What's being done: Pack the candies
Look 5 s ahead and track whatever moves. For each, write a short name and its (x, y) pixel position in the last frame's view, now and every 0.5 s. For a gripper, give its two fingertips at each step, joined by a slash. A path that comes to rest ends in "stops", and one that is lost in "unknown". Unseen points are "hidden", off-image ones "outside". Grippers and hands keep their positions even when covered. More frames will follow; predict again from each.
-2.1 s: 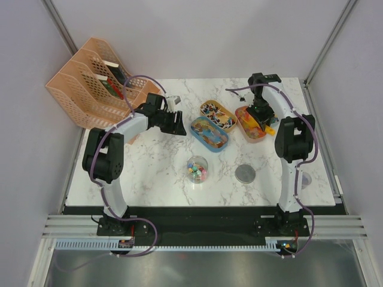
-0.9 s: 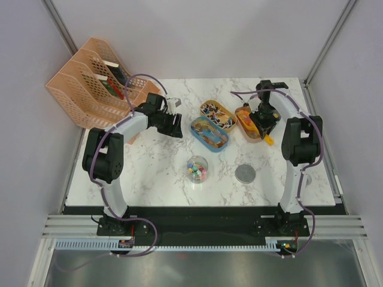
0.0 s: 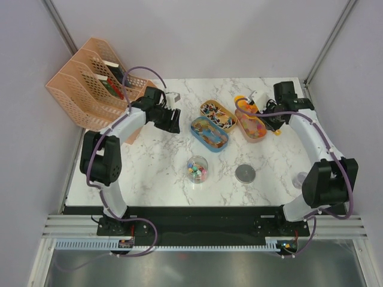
yellow scoop: (254, 112) hidden hidden hidden hidden hidden hidden (289, 142) stops
robot's left gripper: (170, 128)/(179, 132) (155, 130)/(168, 134) (152, 132)/(165, 137) (151, 129)/(164, 134) (151, 129)/(165, 134) (142, 128)/(160, 131) (143, 128)/(161, 132) (137, 128)/(156, 131) (144, 129)/(162, 133) (144, 132)/(161, 136) (144, 132)/(161, 136)
robot's right gripper: (268, 128)/(270, 124) (255, 143)/(254, 138) (236, 144)/(234, 139) (240, 140)/(237, 135) (248, 137)/(245, 133) (302, 157)/(305, 153) (299, 153)/(303, 152) (288, 146)/(305, 144) (262, 179)/(260, 159) (252, 175)/(246, 156) (251, 180)/(243, 161)

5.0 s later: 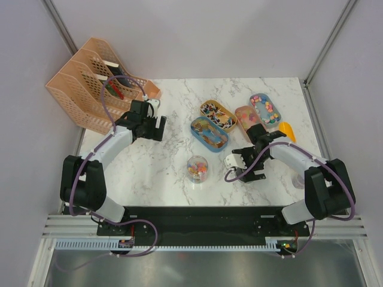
round silver lid: (245, 173) hidden hidden hidden hidden hidden (242, 152) (242, 152) (242, 152) (242, 152) hidden
robot's right gripper: (251, 180)/(243, 162) (248, 182)/(240, 164) (249, 182)/(241, 164) (250, 183)/(242, 165) (247, 173)/(242, 158) (243, 167)/(238, 148) (243, 158)/(240, 141) (245, 162)/(242, 145) (244, 162)/(241, 146) (244, 162)/(241, 146) (227, 154)/(220, 136)

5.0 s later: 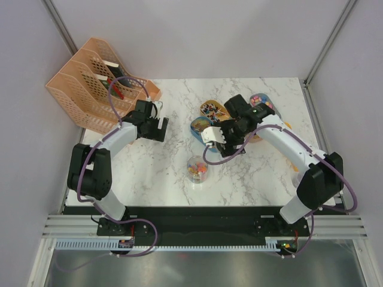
robot's left gripper: (145, 134)/(163, 138) (138, 134)/(156, 138) (136, 136)/(155, 140) (137, 135)/(155, 139) (137, 135)/(155, 139) (138, 136)/(156, 139) (138, 136)/(156, 139) (138, 136)/(156, 140) (138, 139)/(156, 143) (147, 152)/(159, 154) (161, 155)/(173, 160)
robot's right gripper: (230, 154)/(223, 135) (207, 175)/(196, 158) (203, 174)/(192, 158) (203, 173)/(193, 156) (203, 169)/(193, 152) (203, 169)/(193, 151) (207, 166)/(199, 148) (219, 158)/(217, 151) (196, 157)/(196, 157) (198, 161)/(198, 161) (195, 158)/(195, 158)

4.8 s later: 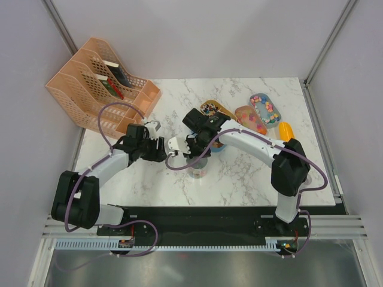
clear candy jar: (197, 166) (196, 165) (195, 164) (195, 164) (195, 164) (195, 164) (201, 171) (209, 175) (214, 175) (215, 177) (217, 177)
round silver lid: (197, 161) (196, 160) (195, 160) (195, 160) (194, 160) (195, 160) (201, 166) (210, 170) (214, 171) (215, 173) (217, 174)
robot's left gripper: (156, 154)/(167, 157) (164, 151)/(175, 162) (164, 151)/(174, 163) (163, 152)/(174, 165) (169, 156)/(177, 170) (177, 155)/(184, 171) (193, 158)/(193, 177) (209, 168)/(207, 187) (209, 167)/(213, 186) (211, 174)/(214, 189) (214, 172)/(217, 188)
robot's right gripper: (197, 158)/(197, 158) (195, 157)/(195, 157) (192, 150)/(192, 150) (190, 159)/(190, 159) (197, 154)/(197, 154) (205, 162)/(203, 152) (220, 144)/(225, 123) (231, 146)/(236, 125) (242, 162)/(240, 142) (221, 167)/(215, 152) (213, 165)/(213, 164)

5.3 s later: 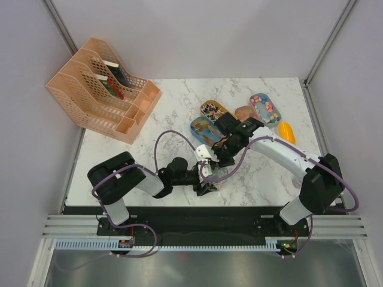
robot's right gripper: (214, 170)/(213, 169) (217, 174)/(215, 168) (230, 176)/(220, 157) (229, 176)/(216, 160) (234, 185)/(220, 168) (232, 183)/(221, 165) (229, 180)/(219, 162) (238, 189)/(228, 169) (239, 186)/(231, 166) (230, 181)/(221, 162) (230, 184)/(220, 165)

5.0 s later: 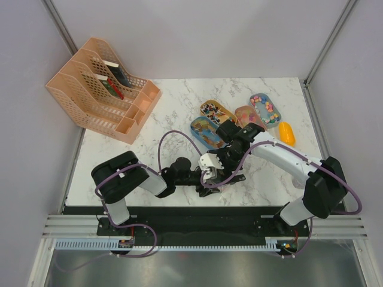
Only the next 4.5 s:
clear candy jar: (218, 179) (218, 180) (218, 180) (218, 179) (218, 179) (219, 179) (220, 178) (221, 175) (222, 171) (222, 171)
round silver lid: (219, 176) (219, 178) (219, 178) (219, 177) (219, 177) (220, 177) (221, 175) (222, 172) (223, 167) (223, 167)
robot's left gripper: (217, 174)/(219, 190) (218, 175)/(220, 191) (218, 175)/(220, 191) (218, 174)/(220, 191) (218, 174)/(220, 191) (218, 174)/(220, 191) (219, 174)/(221, 191) (217, 170)/(221, 186) (215, 167)/(221, 181) (216, 166)/(221, 181)
robot's right gripper: (230, 184)/(220, 165) (233, 188)/(224, 169) (235, 188)/(229, 167) (229, 184)/(221, 164) (228, 186)/(218, 167) (226, 185)/(218, 168) (225, 187)/(221, 169) (221, 180)/(224, 163) (219, 175)/(224, 158) (224, 176)/(229, 158)

